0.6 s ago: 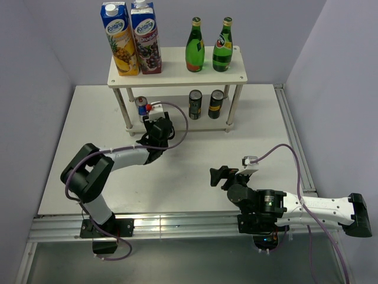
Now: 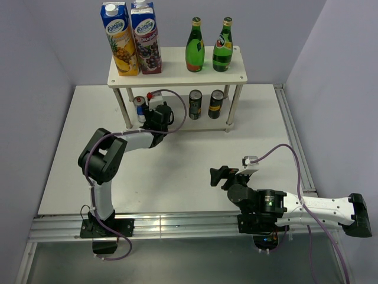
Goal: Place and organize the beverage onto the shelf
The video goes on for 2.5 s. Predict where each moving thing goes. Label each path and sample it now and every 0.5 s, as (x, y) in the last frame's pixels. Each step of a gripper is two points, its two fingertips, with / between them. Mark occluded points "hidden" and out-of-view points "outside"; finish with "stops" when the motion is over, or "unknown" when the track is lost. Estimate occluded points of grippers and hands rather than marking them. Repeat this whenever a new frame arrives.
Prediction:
robot's left gripper: (150, 114)/(161, 112) (148, 115)/(163, 112) (150, 123)/(167, 119) (148, 149)/(168, 148) (125, 132)/(148, 131) (125, 134)/(148, 134)
robot's right gripper: (211, 169)/(230, 169) (211, 169)/(230, 170) (211, 169)/(230, 169) (211, 165)/(230, 166) (219, 128)/(240, 127) (219, 130)/(241, 127)

